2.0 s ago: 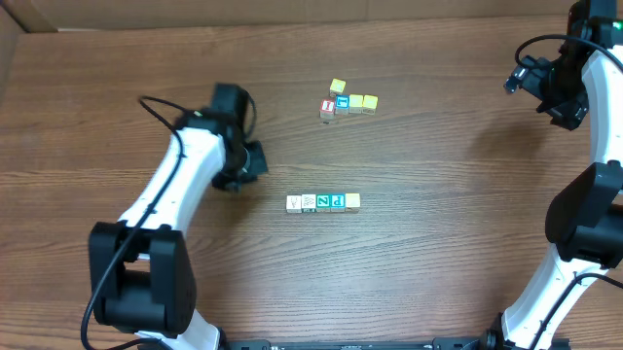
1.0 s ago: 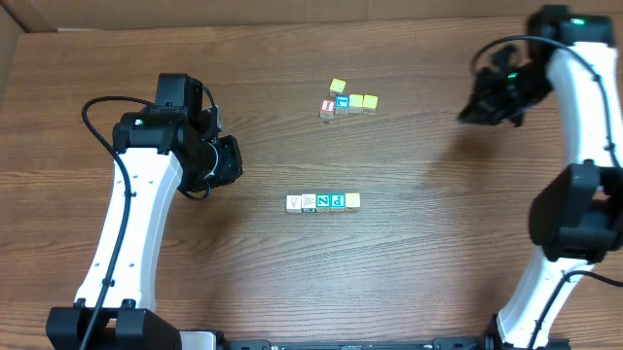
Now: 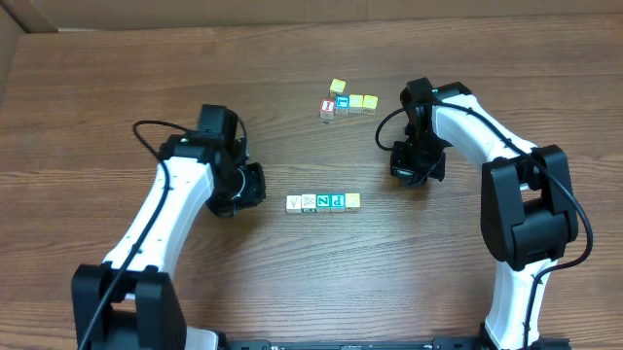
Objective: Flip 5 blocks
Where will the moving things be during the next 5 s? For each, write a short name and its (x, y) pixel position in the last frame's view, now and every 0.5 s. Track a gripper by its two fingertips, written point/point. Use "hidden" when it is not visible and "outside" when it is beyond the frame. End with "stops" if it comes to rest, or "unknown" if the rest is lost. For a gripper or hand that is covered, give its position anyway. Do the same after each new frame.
robot's left gripper: (256, 200)/(257, 200) (265, 210)/(265, 210) (264, 194)/(264, 194) (266, 207)/(266, 207) (272, 207)/(272, 207) (273, 206)/(273, 206) (271, 210)/(271, 210) (278, 202)/(278, 202) (278, 208)/(278, 208) stops
robot's right gripper: (404, 186)/(404, 186) (412, 174)/(412, 174) (408, 170)/(408, 170) (393, 184)/(393, 184) (380, 192)/(380, 192) (378, 194)/(378, 194) (371, 198)/(371, 198) (368, 204)/(368, 204) stops

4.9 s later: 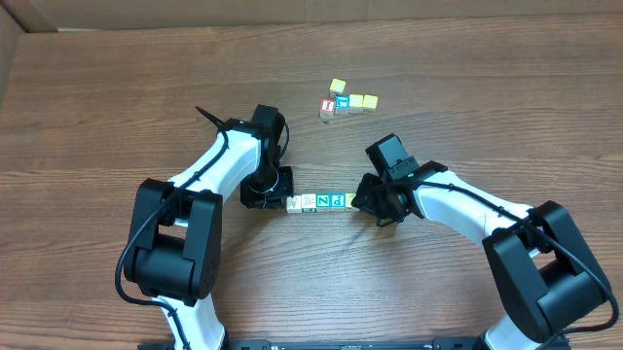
yellow block: (352, 202) (352, 202) (352, 202) (352, 202) (352, 202) (352, 202) (352, 202) (351, 203) (350, 205) (348, 208) (345, 213)
robot's left gripper: (278, 207)/(278, 207) (270, 204)/(270, 204) (262, 203)/(262, 203) (272, 203)/(272, 203) (275, 202)/(275, 202) (282, 203)/(282, 203) (282, 203)/(283, 203) (282, 201)/(282, 201) (281, 198)/(281, 198) (280, 196)/(280, 196) (281, 192)/(281, 192)
robot's right gripper: (365, 205)/(365, 205) (373, 195)/(373, 195) (371, 200)/(371, 200) (370, 205)/(370, 205) (366, 204)/(366, 204) (366, 204)/(366, 204) (364, 205)/(364, 205) (362, 206)/(362, 206) (361, 210)/(361, 210) (358, 217)/(358, 217) (356, 220)/(356, 220)

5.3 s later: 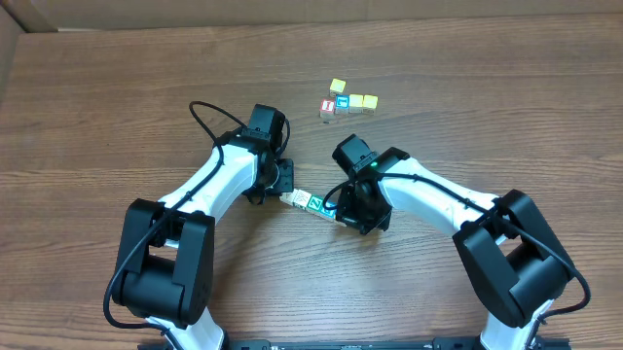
green Z block: (315, 205) (309, 208) (303, 209) (299, 212) (297, 215) (294, 218) hidden hidden hidden hidden hidden
blue P block: (329, 211) (320, 217) (311, 221) (304, 225) (299, 228) (293, 232) hidden (292, 232) (292, 232) hidden hidden
yellow block: (342, 218) hidden hidden hidden hidden (308, 240) hidden hidden hidden hidden hidden
robot's left gripper: (278, 188)/(278, 188) (278, 182)/(278, 182) (282, 175)/(282, 175) (285, 178)/(285, 178) (274, 137)/(274, 137) (205, 130)/(218, 123) (163, 144)/(203, 120) stops
robot's right gripper: (350, 226)/(350, 226) (340, 238)/(340, 238) (325, 249)/(325, 249) (317, 251)/(317, 251) (326, 248)/(327, 249) (319, 223)/(327, 221) (304, 259)/(317, 242) (302, 252)/(314, 226) (303, 256)/(315, 231) (298, 256)/(314, 233) (298, 256)/(312, 235)

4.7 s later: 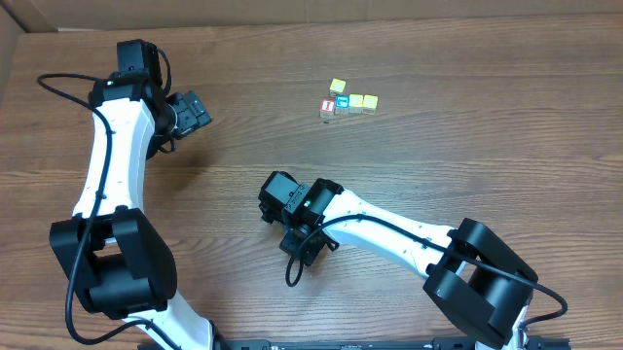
robot's right gripper: (299, 255)/(314, 232) (297, 257)/(310, 238) (295, 255)/(312, 241) (297, 255)/(313, 245) (293, 251)/(309, 244) (290, 249)/(307, 244) (286, 249)/(303, 246) (299, 250)/(316, 246) (313, 245)/(313, 245) (331, 290)/(331, 290) (332, 288)/(332, 288)

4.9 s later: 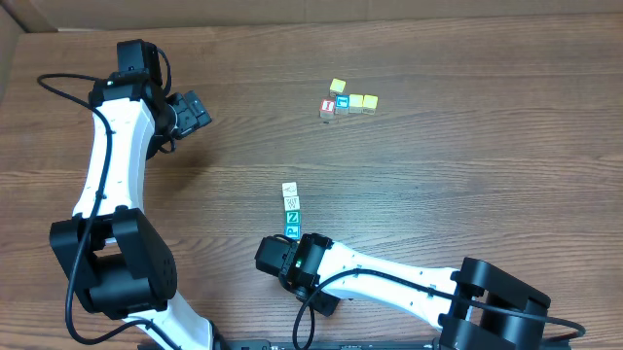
robot's right gripper: (333, 289)/(333, 289) (328, 297)/(328, 297) (307, 286)/(307, 286) (301, 283)/(301, 283) (298, 271)/(298, 271) (298, 265)/(298, 265) (297, 265)/(297, 265) (300, 266)/(300, 266) (296, 262)/(296, 262) (289, 258)/(289, 258) (290, 253)/(290, 253)

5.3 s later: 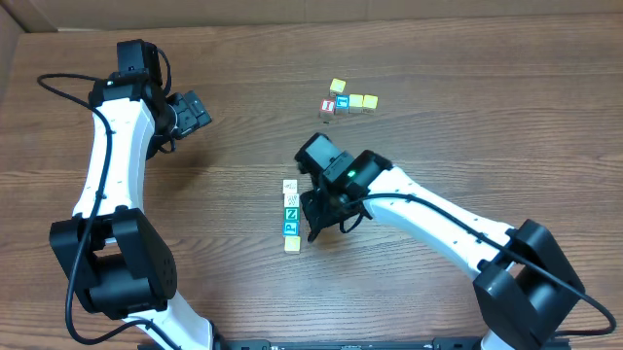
robot's right gripper: (317, 218)/(317, 218) (314, 242)/(314, 242) (304, 246)/(304, 246) (302, 244)/(303, 244) (307, 247)/(307, 247) (314, 171)/(335, 173) (303, 153)/(335, 154) (297, 154)/(332, 153) (283, 173)/(316, 168) (278, 186)/(306, 180) (285, 188)/(302, 185)

